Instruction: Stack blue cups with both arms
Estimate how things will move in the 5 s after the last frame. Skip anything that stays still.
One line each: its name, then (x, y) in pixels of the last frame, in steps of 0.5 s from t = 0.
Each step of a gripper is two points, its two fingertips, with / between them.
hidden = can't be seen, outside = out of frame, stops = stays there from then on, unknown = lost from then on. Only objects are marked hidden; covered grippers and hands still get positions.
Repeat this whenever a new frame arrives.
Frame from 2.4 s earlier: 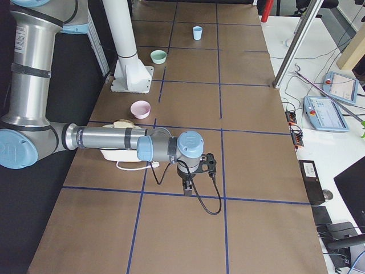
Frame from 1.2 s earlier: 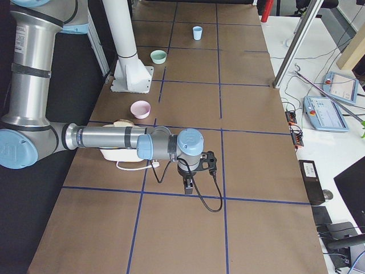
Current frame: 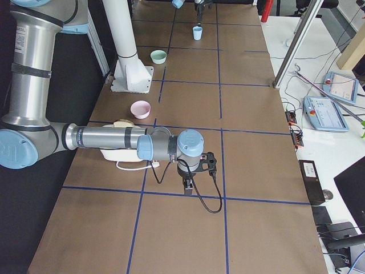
light blue cup: (197, 33) (198, 34) (198, 35) (198, 35) (200, 53) (201, 71) (198, 77) stops
robot's left gripper: (201, 21)/(199, 27) (198, 27)/(197, 32) (198, 32)/(197, 33) (198, 35)/(198, 35) (205, 46)/(205, 46) (200, 69)/(200, 69) (196, 78)/(197, 78) (197, 75)/(198, 78) (205, 50)/(204, 57) (216, 17)/(212, 22) outside
robot's right gripper: (185, 171)/(187, 191) (185, 171)/(187, 191) (185, 171)/(187, 191) (185, 171)/(186, 191) (185, 171)/(186, 191) (185, 171)/(186, 190) (184, 171)/(186, 190) (185, 171)/(186, 190) (185, 170)/(187, 190) (187, 168)/(189, 188) (194, 161)/(195, 180)

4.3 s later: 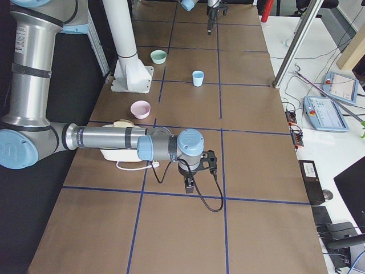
light blue cup: hidden hidden (182, 151) (182, 151) (182, 151) (182, 151) (191, 136) (200, 120) (204, 100) (204, 75) (203, 67)
robot's left gripper: (211, 31)/(209, 37) (217, 2)/(213, 7) outside outside outside outside outside outside outside stops
robot's right gripper: (186, 169)/(188, 189) (190, 165)/(191, 185) (196, 153)/(196, 171) (197, 141)/(196, 157) (186, 147)/(185, 163) (182, 152)/(182, 167) (184, 154)/(184, 160) (192, 136)/(192, 137) (207, 96)/(207, 97) (203, 73)/(203, 73) (200, 70)/(200, 70)

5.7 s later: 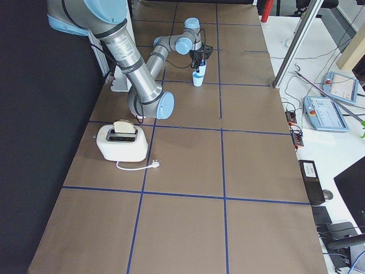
light blue cup: (200, 68) (199, 71) (199, 74) stops
robot's right gripper: (198, 73)/(197, 73) (195, 72)/(194, 75) (203, 71)/(199, 80) (216, 105)/(218, 118) (200, 153)/(204, 170) (180, 173)/(183, 192) stops

